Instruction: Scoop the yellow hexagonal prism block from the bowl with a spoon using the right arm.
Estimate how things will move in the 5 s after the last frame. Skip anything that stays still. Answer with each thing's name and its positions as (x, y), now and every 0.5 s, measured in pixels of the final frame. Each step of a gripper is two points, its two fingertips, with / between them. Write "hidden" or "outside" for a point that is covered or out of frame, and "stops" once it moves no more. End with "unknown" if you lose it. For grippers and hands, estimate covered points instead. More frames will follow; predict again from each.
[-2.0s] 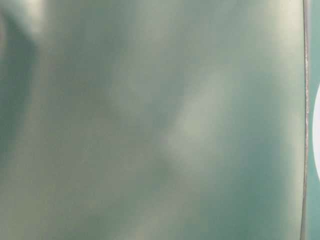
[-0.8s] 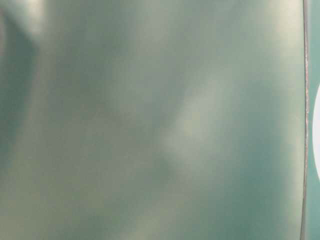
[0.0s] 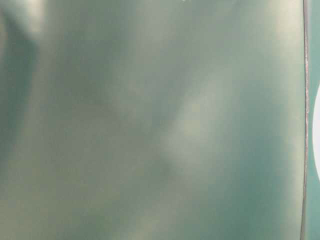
red plastic spoon: hidden hidden hidden hidden hidden hidden hidden hidden hidden (294, 28) (286, 44)
robot's right gripper: outside/(185, 0) outside/(244, 1) outside outside outside outside outside outside outside outside (249, 21)/(257, 27)

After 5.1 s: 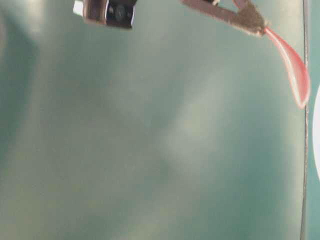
red plastic spoon: (284, 50) (302, 65) hidden hidden hidden hidden hidden (311, 123) (281, 111) (301, 76) (311, 65)
robot's right gripper: (253, 30)/(260, 34) (282, 60)/(285, 61) (296, 71)/(294, 68) outside/(318, 67) outside outside outside/(314, 122) (285, 132)/(283, 124) (254, 108)/(258, 100) (284, 61)/(287, 53) (303, 63)/(302, 56)

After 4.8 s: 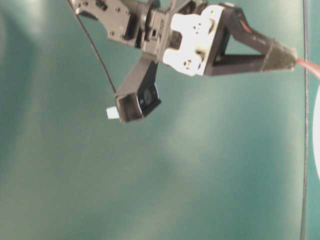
red plastic spoon: (307, 65) (317, 65) (305, 56) (306, 68) (310, 84) (311, 110) (299, 124) (285, 102) (287, 81) (289, 59) (292, 54)
robot's right gripper: (292, 61)/(293, 54) (316, 68)/(313, 59) outside outside outside outside (278, 137)/(277, 125) (266, 81)/(265, 74) (273, 59)/(269, 55) (307, 62)/(298, 57) outside/(316, 65)

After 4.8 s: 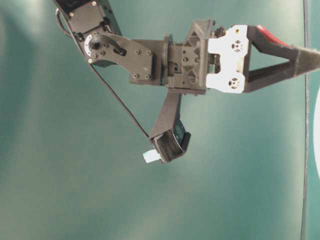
red plastic spoon: (290, 47) (294, 65) (298, 83) (293, 105) (281, 130) (268, 135) (288, 76) (297, 60) (298, 56) (298, 59) (299, 73)
robot's right gripper: outside/(310, 59) outside outside outside/(314, 132) (290, 149)/(285, 137) (244, 135)/(245, 123) (269, 76)/(266, 66) (283, 62)/(278, 52) (314, 70)/(305, 59) outside outside

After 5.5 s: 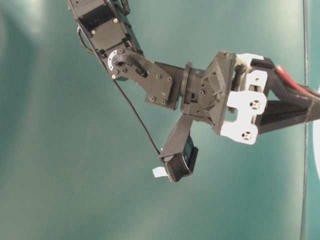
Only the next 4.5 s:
red plastic spoon: (300, 89) (301, 103) (302, 117) (302, 131) (294, 148) (246, 175) (197, 167) (183, 149) (168, 131) (160, 120)
yellow hexagonal prism block: hidden hidden hidden hidden (309, 197) (250, 213) (193, 198) (178, 181) (163, 163) (154, 152)
robot's right gripper: outside (319, 142)/(314, 124) (311, 151)/(306, 133) (301, 155)/(298, 137) (274, 164)/(275, 145) (226, 177)/(231, 163) (180, 156)/(188, 149) (165, 138)/(175, 132) (150, 124)/(166, 118) (124, 92)/(144, 90)

